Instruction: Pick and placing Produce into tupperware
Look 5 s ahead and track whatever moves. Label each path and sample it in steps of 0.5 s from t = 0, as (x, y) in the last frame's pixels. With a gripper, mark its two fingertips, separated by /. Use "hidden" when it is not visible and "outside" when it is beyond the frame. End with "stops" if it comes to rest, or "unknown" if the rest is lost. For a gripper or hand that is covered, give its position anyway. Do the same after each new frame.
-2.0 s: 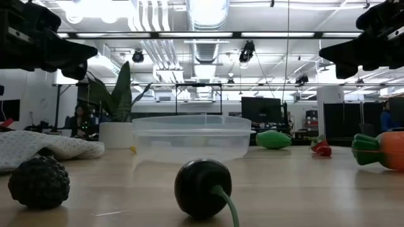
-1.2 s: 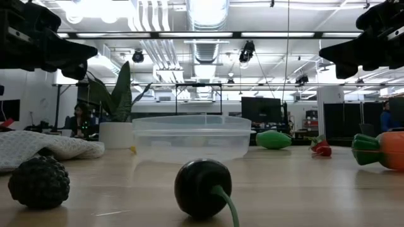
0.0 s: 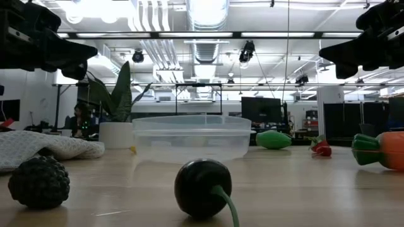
robot's left gripper: (92, 53)/(92, 53) (92, 53)/(92, 53) (92, 53)/(92, 53) (92, 53)/(92, 53) (92, 51)/(92, 51) (92, 43)/(92, 43) (96, 52)/(96, 52) (98, 44)/(98, 44) stops
robot's right gripper: (319, 55)/(319, 55) (319, 55)/(319, 55) (319, 55)/(319, 55) (319, 55)/(319, 55) (319, 55)/(319, 55) (318, 56)/(317, 56) (312, 69)/(305, 74) (300, 90)/(298, 89) (305, 121)/(302, 115) (309, 136)/(306, 129) (312, 148)/(308, 139)

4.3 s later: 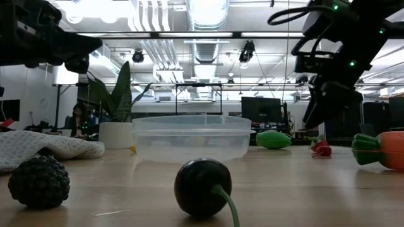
red toy strawberry: (319, 144) (319, 144) (319, 144) (319, 144) (319, 144) (291, 117) (263, 90) (236, 91) (219, 118) (221, 124) (225, 133)
robot's right gripper: (307, 129)/(304, 123) (310, 144)/(307, 136) (309, 144)/(305, 136) (308, 148)/(305, 140) (308, 146)/(306, 142) (307, 144)/(307, 144) (268, 106)/(268, 106) (217, 77)/(217, 77) (205, 115)/(205, 115) (208, 117)/(208, 117) (209, 118)/(209, 118)

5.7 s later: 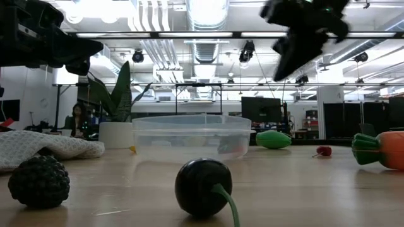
red toy cherry: (324, 151) (324, 151) (324, 151) (324, 151) (324, 151) (315, 142) (281, 111) (246, 94) (235, 112) (228, 133) (226, 148)
robot's right gripper: (281, 81)/(277, 82) (322, 127)/(310, 125) (333, 157)/(320, 152) (330, 158)/(319, 154) (331, 157)/(325, 156) (328, 156)/(326, 155) (276, 105)/(275, 105) (236, 98)/(235, 98) (224, 123)/(223, 123) (225, 124)/(222, 124) (248, 112)/(242, 112)

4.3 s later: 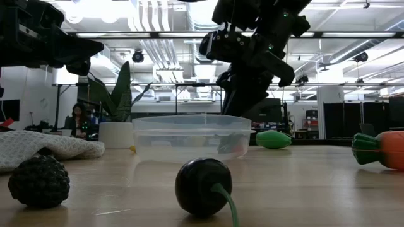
red toy cherry: (229, 124) (226, 148) stops
orange toy carrot: (396, 150) (396, 150) (396, 150) (396, 150) (396, 150) (396, 150) (396, 150) (397, 150) (398, 151) (394, 150) (372, 140)
robot's right gripper: (224, 124)/(222, 124) (226, 124)/(222, 123) (288, 60)/(280, 71) outside outside outside/(399, 104) outside/(389, 116) outside/(402, 157) outside/(400, 162) outside (401, 163)/(389, 158)

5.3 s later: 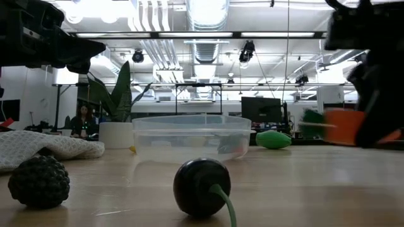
orange toy carrot: (348, 127) (273, 91) (233, 99) (202, 108) (202, 121) (205, 141) stops
robot's right gripper: (360, 143)/(353, 139) (277, 105)/(277, 104) (220, 101)/(223, 102) (204, 121)/(206, 122) (203, 132)/(207, 132) (202, 131)/(207, 132) (169, 72)/(174, 77) outside (269, 8)/(270, 13) (279, 92)/(278, 91) (270, 126)/(271, 126)

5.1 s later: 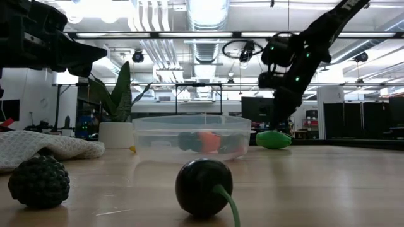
green toy cucumber: (273, 139) (273, 139) (272, 131) (269, 106) (243, 89) (202, 94) (189, 111) (190, 113) (185, 136) stops
robot's right gripper: (270, 132)/(270, 130) (271, 151)/(272, 148) (269, 149)/(269, 147) (265, 120)/(266, 120) (243, 50)/(242, 61) (191, 89)/(192, 97) (182, 125)/(184, 129) (187, 119)/(187, 127) (186, 70)/(186, 87) (189, 45)/(190, 49) (214, 99)/(219, 100)

